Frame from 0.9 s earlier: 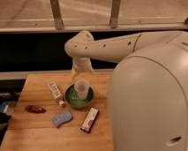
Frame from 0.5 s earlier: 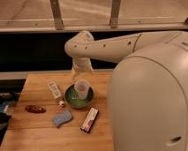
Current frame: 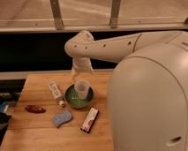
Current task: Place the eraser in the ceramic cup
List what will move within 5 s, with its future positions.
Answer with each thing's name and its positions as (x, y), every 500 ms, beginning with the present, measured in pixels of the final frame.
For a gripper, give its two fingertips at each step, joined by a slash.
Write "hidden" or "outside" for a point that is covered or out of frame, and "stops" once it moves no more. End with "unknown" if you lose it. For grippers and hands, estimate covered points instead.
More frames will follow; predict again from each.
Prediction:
robot's right gripper: (75, 79)/(92, 74) (75, 79)/(92, 74) (75, 79)/(92, 74) (81, 80)/(98, 77) (91, 86)/(108, 85) (90, 86)/(108, 86) (96, 93)/(113, 94) (97, 99)/(114, 101) (93, 104)/(110, 106) (90, 110)/(106, 112) (90, 113)/(101, 115)

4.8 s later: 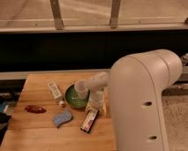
rectangular board eraser: (90, 120) (90, 121) (91, 120) (94, 110) (95, 94) (91, 78) (86, 72) (86, 74) (84, 76) (83, 78) (83, 79)
robot's right gripper: (89, 112)/(103, 114) (92, 114)/(98, 115) (92, 113)/(97, 113) (97, 102)/(101, 103) (98, 85)/(103, 85) (90, 66)/(95, 66) (86, 62)/(91, 62) (86, 65)/(91, 64) (85, 68)/(89, 67) (83, 69)/(88, 69) (82, 69)/(88, 69)

